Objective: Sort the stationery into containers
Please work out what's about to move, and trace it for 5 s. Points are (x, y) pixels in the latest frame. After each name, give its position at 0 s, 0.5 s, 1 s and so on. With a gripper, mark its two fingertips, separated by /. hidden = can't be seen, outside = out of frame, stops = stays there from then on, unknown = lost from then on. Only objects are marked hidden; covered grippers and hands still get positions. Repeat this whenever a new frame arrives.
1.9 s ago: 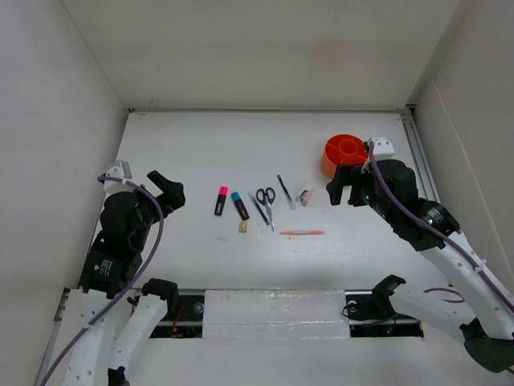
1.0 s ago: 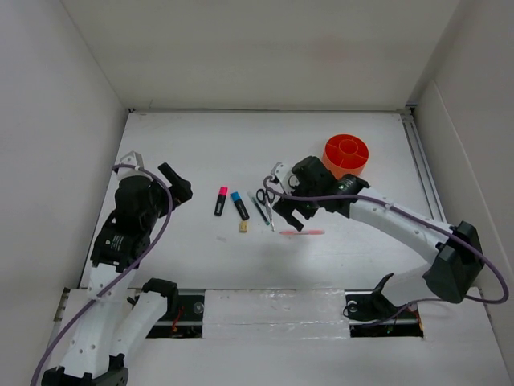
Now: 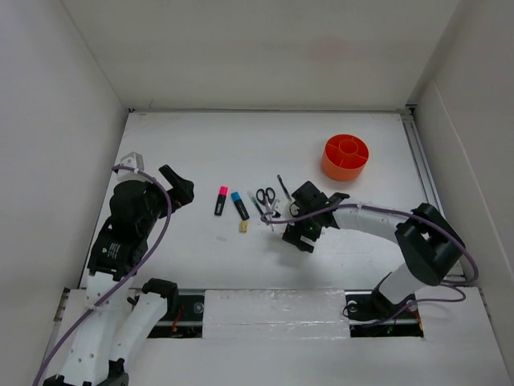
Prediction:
pink pen: (302, 233) (302, 233) (303, 233) (304, 234) (305, 226) (303, 202) (304, 181) (306, 175) (306, 175) (305, 177) (301, 181)
robot's left gripper: (164, 195)/(191, 182) (164, 195)/(191, 182) (164, 194)/(192, 182) (164, 194)/(192, 182) (161, 195)/(189, 182) (180, 201)/(204, 184) (177, 221)/(197, 198) (171, 202)/(190, 177) (220, 231)/(240, 207) (206, 252)/(221, 230) (211, 249)/(225, 230)
robot's right gripper: (299, 249)/(306, 228) (293, 238)/(297, 225) (298, 239)/(301, 226) (304, 234)/(304, 234) (307, 230)/(307, 230) (293, 198)/(293, 198) (304, 178)/(304, 178) (308, 176)/(308, 176) (306, 178)/(306, 178) (306, 179)/(306, 179) (303, 183)/(303, 183)

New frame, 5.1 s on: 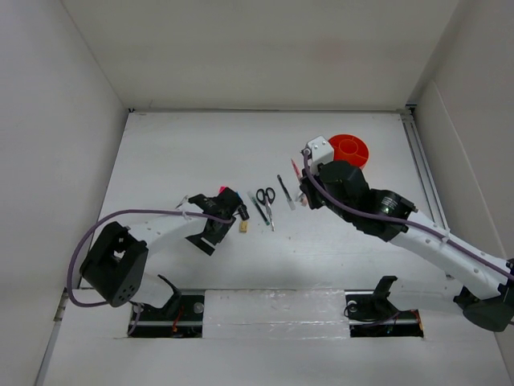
pink pen: (300, 182) (301, 181) (304, 183) (307, 183) (293, 192) (257, 210) (246, 213) (246, 209) (249, 201) (248, 201) (245, 203)
robot's left gripper: (212, 247)/(226, 228) (214, 245)/(225, 232) (217, 244)/(224, 235) (222, 239)/(223, 238) (228, 183)/(229, 182) (243, 155)/(244, 155) (240, 159)/(241, 159) (242, 161)/(243, 161) (244, 163)/(245, 163) (240, 161)/(241, 161) (239, 161)/(241, 161)
robot's right gripper: (302, 184)/(302, 184) (303, 184)/(303, 184) (305, 185)/(305, 185) (307, 183)/(307, 183) (292, 192)/(292, 192) (256, 212)/(256, 212) (243, 217)/(243, 217) (246, 208)/(246, 208) (249, 199)/(249, 199) (246, 204)/(246, 204) (243, 205)/(243, 205)

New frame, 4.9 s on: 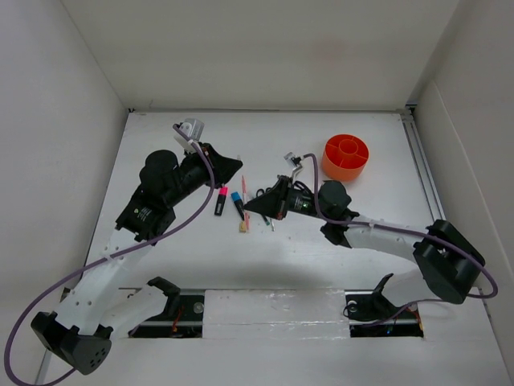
pink pen: (245, 203) (243, 200) (243, 199) (243, 199) (243, 198) (244, 195) (246, 194) (248, 192) (248, 190) (252, 189) (252, 188)
clear pen cap: (239, 159) (240, 160) (240, 160) (239, 159) (239, 159) (241, 159) (243, 160) (246, 160) (247, 157) (253, 158) (254, 157)
robot's left gripper: (239, 161)/(241, 161) (241, 162)/(242, 162) (241, 161)/(242, 162) (239, 160)/(240, 160) (239, 160)/(241, 161) (242, 161)/(243, 161) (244, 163)/(245, 163) (247, 162)/(248, 163) (248, 159)/(249, 159) (254, 161)/(255, 162) (253, 158)/(254, 158)
robot's right gripper: (244, 205)/(244, 205) (241, 200)/(241, 200) (241, 201)/(241, 201) (241, 201)/(241, 201) (242, 199)/(242, 199) (244, 197)/(244, 197) (244, 197)/(244, 197) (247, 193)/(247, 193) (247, 189)/(247, 189) stops

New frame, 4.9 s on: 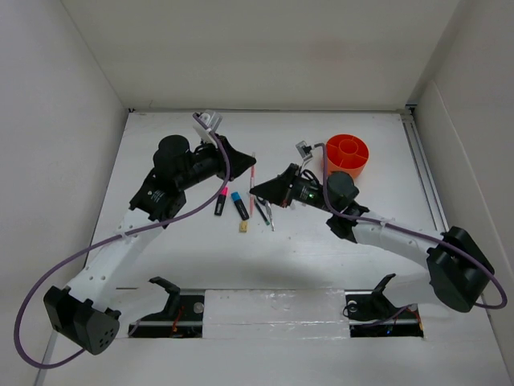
pink pen: (252, 188) (252, 188) (260, 187) (257, 185) (257, 185) (256, 183) (255, 179) (295, 139) (339, 113) (350, 119) (353, 123)
clear pen cap: (254, 157) (254, 156) (258, 157) (258, 154) (255, 154) (256, 153) (256, 150) (300, 114) (345, 91) (353, 98) (357, 102)
robot's left gripper: (254, 159)/(255, 159) (254, 158)/(255, 159) (260, 161)/(261, 161) (259, 157)/(260, 158) (256, 158)/(257, 158) (257, 156)/(258, 157) (241, 156)/(262, 161) (201, 147)/(229, 143) (186, 184)/(217, 179) stops
robot's right gripper: (251, 187)/(251, 187) (252, 187)/(252, 187) (260, 188)/(260, 188) (256, 184)/(256, 184) (257, 183)/(257, 183) (256, 181)/(256, 181) (254, 181)/(254, 181) (290, 140)/(290, 140) (353, 109)/(353, 109) (349, 119)/(349, 119) (353, 123)/(353, 123)

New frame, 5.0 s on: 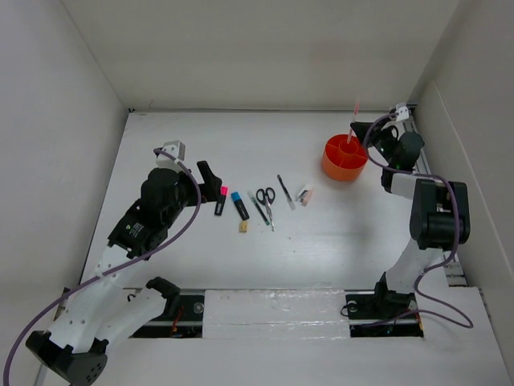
pink pen: (353, 122) (353, 130) (353, 135) (347, 143) hidden (344, 146) stops
clear pen cap: (357, 101) (356, 109) (354, 114) (345, 127) hidden (341, 131) (341, 131) (341, 131) (341, 131) (341, 131) hidden
black pen with clear cap: (286, 192) (286, 192) (286, 192) (286, 192) (286, 192) (286, 192) (286, 192) (286, 192) (287, 192) (288, 183) (305, 135)
robot's left gripper: (189, 182)/(220, 179) (190, 182)/(220, 179) (190, 182)/(221, 180) (190, 182)/(221, 179) (178, 186)/(209, 178) (164, 190)/(194, 176) (168, 191)/(198, 178) stops
robot's right gripper: (353, 123)/(353, 123) (352, 131)/(352, 131) (351, 137)/(352, 137) (348, 136)/(359, 133) (309, 117)/(337, 113) (261, 170)/(283, 161) (271, 182)/(289, 175) (277, 183)/(288, 179) (279, 182)/(283, 180) (280, 181)/(280, 181) (298, 123)/(298, 123)

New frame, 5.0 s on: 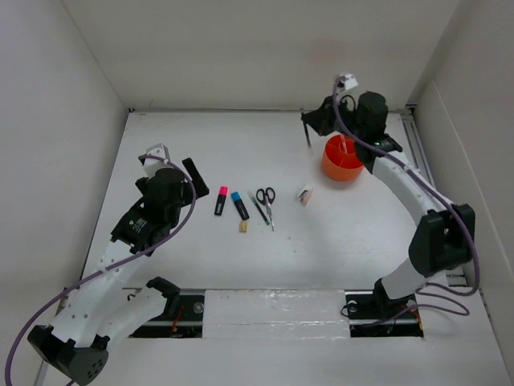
black pen with clear cap: (307, 133) (330, 129) (354, 125) (355, 132) (351, 142) (349, 146) stops
robot's left gripper: (170, 190)/(200, 178) (172, 188)/(203, 177) (175, 185)/(206, 176) (177, 185)/(208, 176) (178, 185)/(209, 176) (177, 184)/(208, 176) (168, 191)/(198, 178) (160, 193)/(190, 177) stops
robot's right gripper: (302, 117)/(302, 117) (354, 104)/(354, 104) (361, 109)/(361, 109) (361, 117)/(361, 117) (357, 124)/(359, 124) (352, 126)/(369, 123) (281, 130)/(300, 126) (243, 199)/(255, 192) (242, 195)/(252, 189) (247, 195)/(252, 192) (248, 196)/(250, 194)

